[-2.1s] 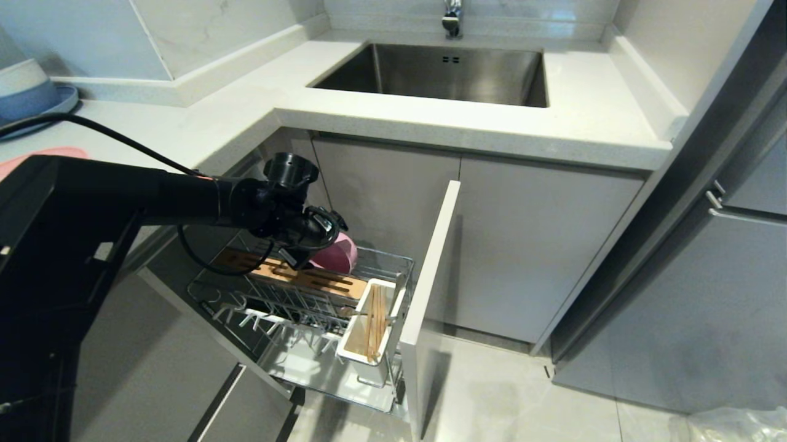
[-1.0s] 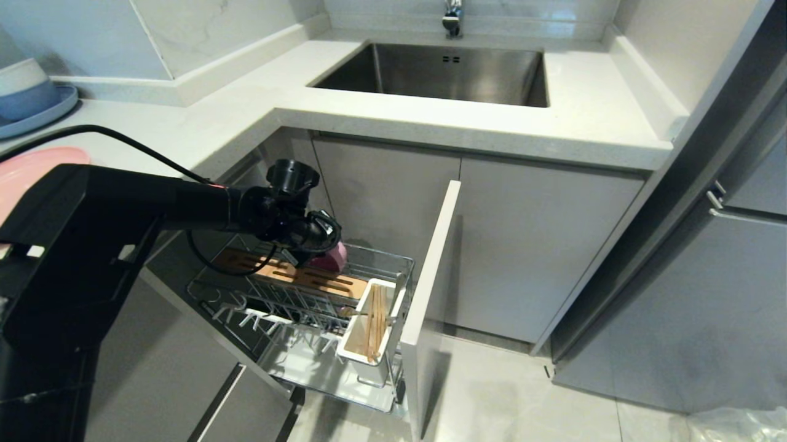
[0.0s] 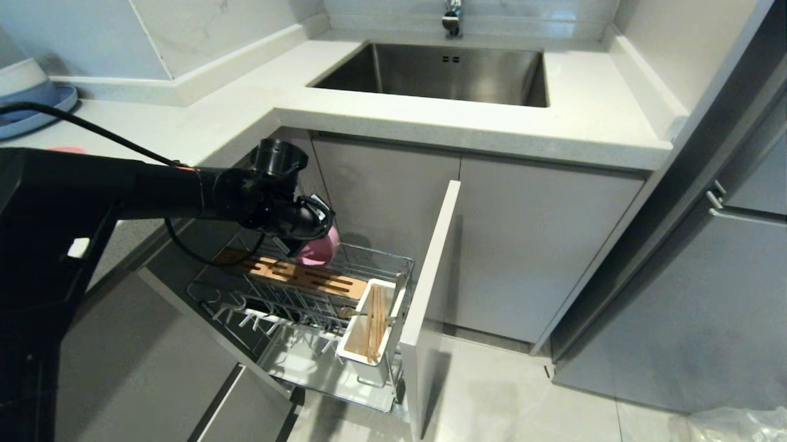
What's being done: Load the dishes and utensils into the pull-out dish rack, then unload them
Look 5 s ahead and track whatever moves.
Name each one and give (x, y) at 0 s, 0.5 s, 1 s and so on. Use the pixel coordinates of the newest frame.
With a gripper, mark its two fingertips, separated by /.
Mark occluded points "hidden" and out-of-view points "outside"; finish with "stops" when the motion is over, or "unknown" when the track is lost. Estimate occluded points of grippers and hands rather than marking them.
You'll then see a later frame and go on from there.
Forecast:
pink bowl: (315, 244) (314, 246) (315, 249) (315, 250) (316, 250) (317, 250) (317, 250) (313, 250) (308, 249) (301, 254) (298, 252)
robot's left gripper: (322, 231)/(323, 231) (322, 222)/(323, 221) (316, 220)/(317, 220) (299, 235)/(314, 221) (295, 250)/(323, 222) (298, 254)/(329, 222) (299, 258)/(333, 225) (308, 251)/(326, 235) (320, 245)/(321, 244) (319, 236)/(320, 235) (320, 228)/(320, 227)

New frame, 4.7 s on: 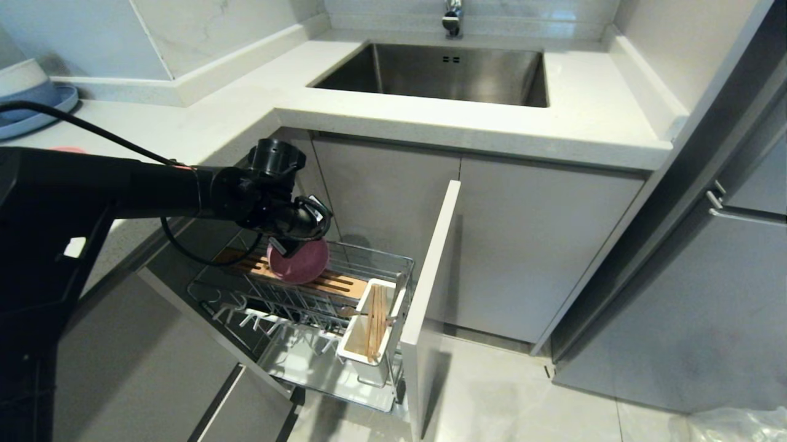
pink bowl: (298, 258) (299, 247) (299, 239) (299, 230) (285, 216) (212, 181) (106, 145) (45, 145) (0, 152) (0, 176) (0, 188)
robot's left gripper: (320, 232)/(320, 232) (318, 223)/(319, 223) (320, 218)/(320, 218) (321, 209)/(322, 209) (307, 185)/(307, 185) (238, 142)/(239, 141) (90, 77)/(91, 75) outside outside outside outside

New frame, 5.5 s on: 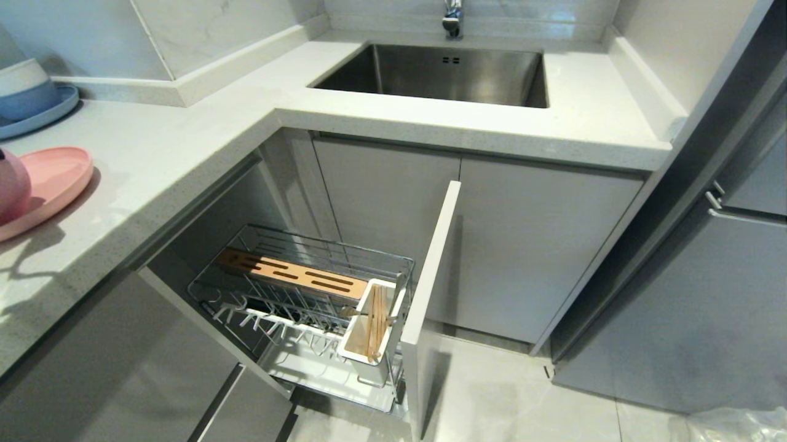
robot's left gripper: outside outside outside/(9, 147) outside/(16, 127) outside (82, 82)/(83, 81) (259, 223)/(260, 223) (291, 271)/(292, 271) (312, 298)/(313, 298) (314, 301)/(328, 308) (314, 296)/(351, 314)

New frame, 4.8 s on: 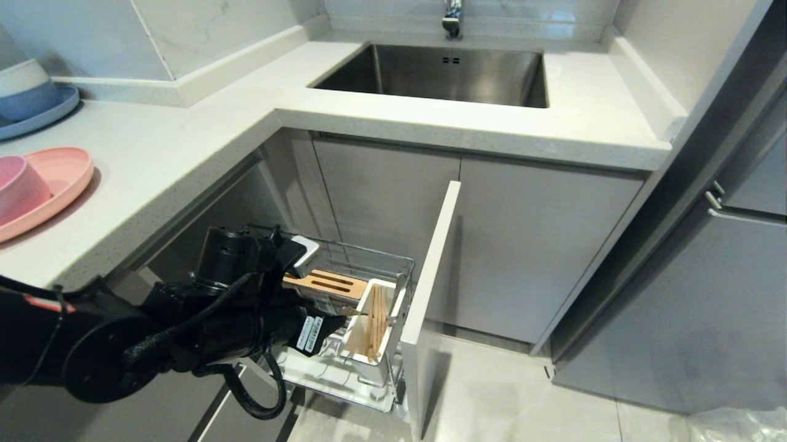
metal spoon: (368, 316) (368, 316) (368, 316) (368, 316) (368, 316) (368, 315) (367, 312) (366, 310) (363, 302) (356, 293) (332, 270)
robot's left gripper: (312, 302)/(342, 317) (315, 297)/(357, 318) (320, 296)/(366, 318) (322, 300)/(370, 322) (324, 296)/(372, 317) (344, 306)/(354, 310) (349, 308)/(351, 309) (348, 280)/(349, 280) (343, 266)/(345, 267) (337, 258)/(339, 258) (321, 232)/(323, 232)

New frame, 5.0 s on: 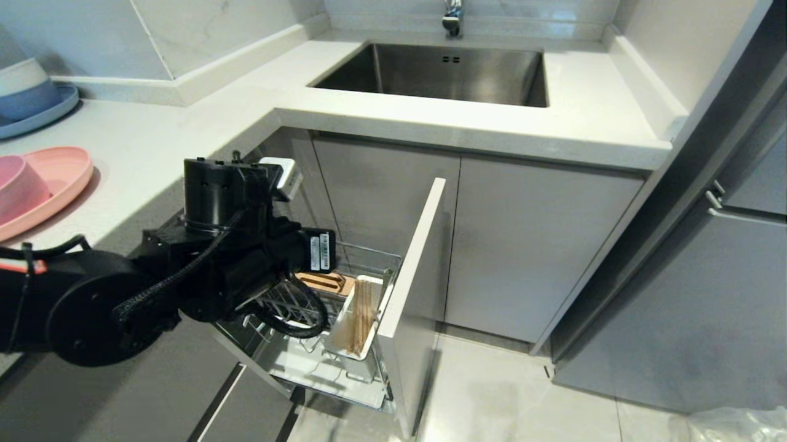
metal spoon: (332, 270) (299, 216) (241, 152) (115, 79) (48, 70) hidden hidden hidden hidden hidden hidden
robot's left gripper: (321, 232)/(323, 232) (298, 198)/(300, 198) (223, 122)/(226, 122) (56, 26)/(60, 25) outside (7, 55)/(10, 55) (22, 84)/(26, 83) outside outside (15, 136)/(18, 136) (49, 147)/(53, 147)

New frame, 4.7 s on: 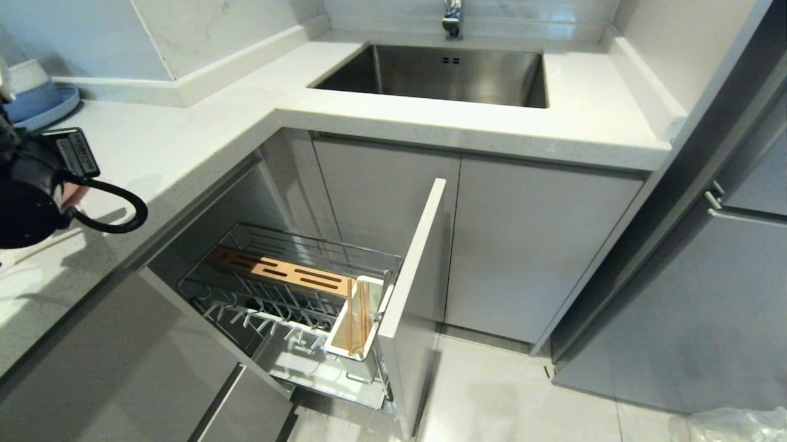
pink plate: (21, 194) hidden (12, 183) stops
robot's left gripper: (27, 139)/(30, 139) (56, 149)/(59, 149) (31, 128)/(35, 127) outside outside outside/(2, 116) (7, 125)/(10, 125) (4, 128)/(7, 128) (7, 132)/(10, 132) outside/(20, 127) outside/(34, 112)

